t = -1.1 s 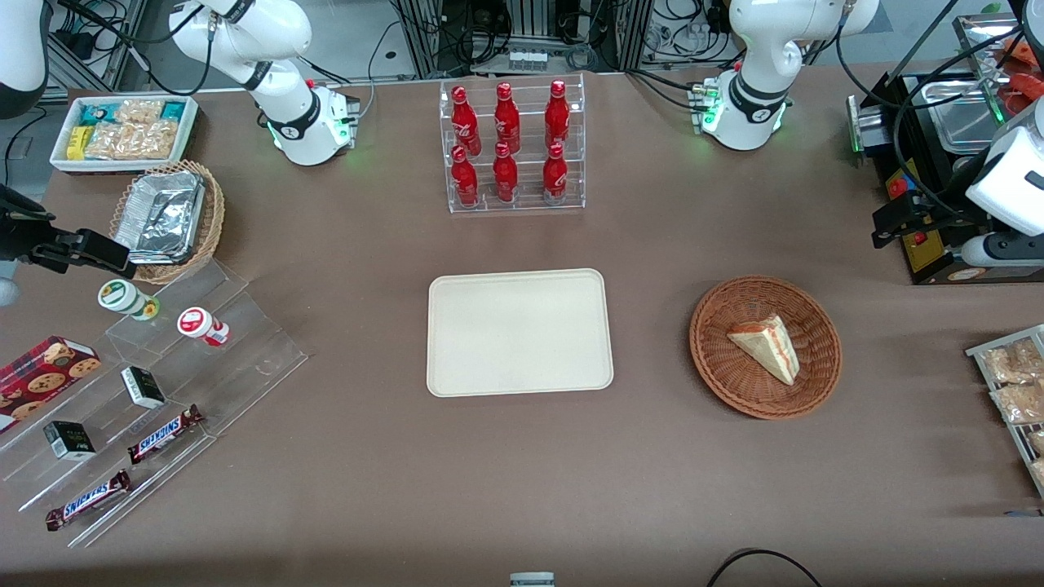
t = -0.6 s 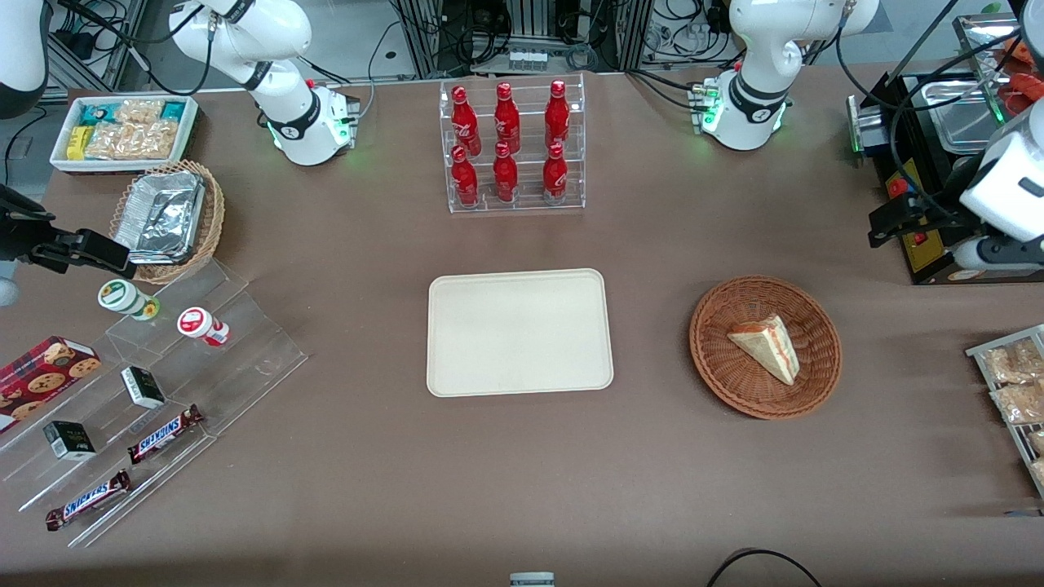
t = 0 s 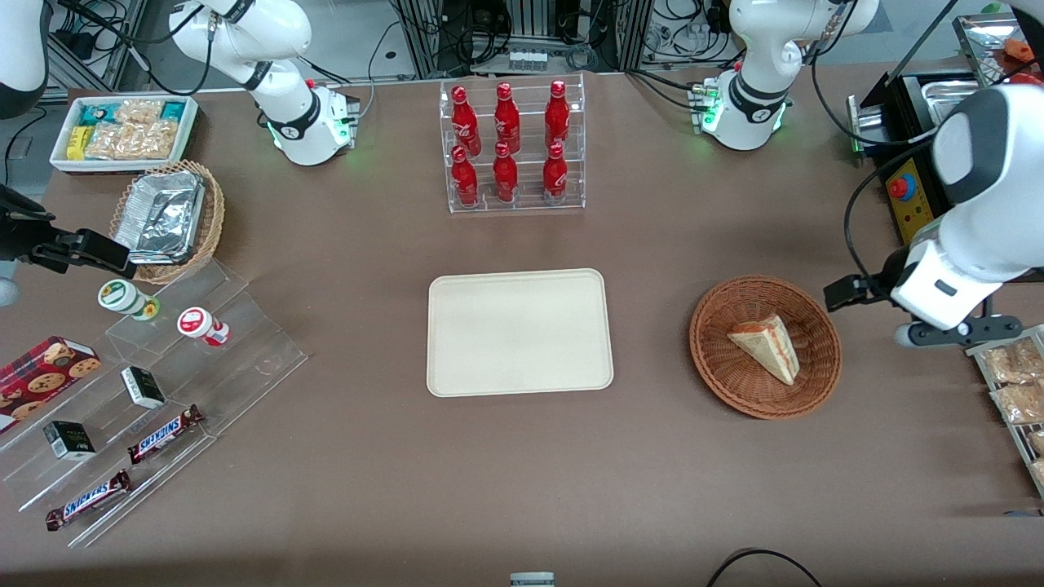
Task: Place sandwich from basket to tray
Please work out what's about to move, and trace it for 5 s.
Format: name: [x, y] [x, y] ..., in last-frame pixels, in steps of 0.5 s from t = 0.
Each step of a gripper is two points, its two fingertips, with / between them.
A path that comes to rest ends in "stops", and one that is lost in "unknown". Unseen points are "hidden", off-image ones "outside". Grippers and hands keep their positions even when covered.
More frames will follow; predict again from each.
triangular sandwich: [768, 346] [768, 346] [768, 346] [768, 346] [768, 346] [770, 344] [780, 338] [686, 342] [596, 345] [522, 342] [515, 333]
gripper: [830, 307]/[888, 301] [805, 331]/[852, 314] [771, 342]/[806, 316] [758, 339]/[791, 313] [753, 343]/[784, 318] [761, 339]/[770, 331] [776, 324]/[782, 319] [692, 315]/[699, 312] [585, 314]/[592, 313] [517, 316]/[524, 316] [512, 311]/[518, 311]

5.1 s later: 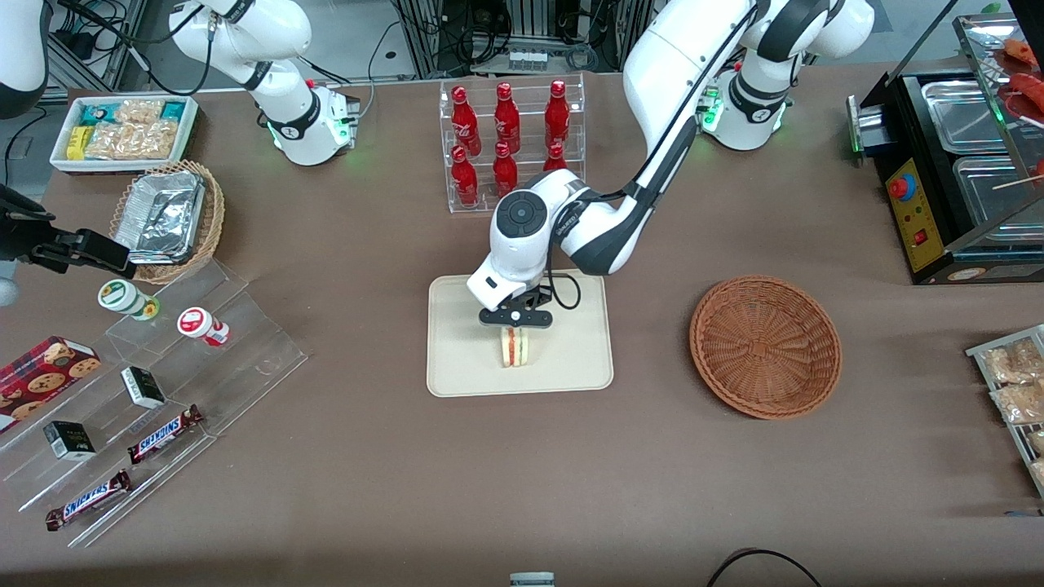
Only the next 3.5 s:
gripper: [511, 310]/[518, 310] [505, 308]/[524, 308] [491, 318]/[538, 318] [556, 317]/[609, 309] [665, 299]/[725, 293] [788, 262]/[852, 262] [825, 235]/[890, 236] [855, 243]/[921, 240]

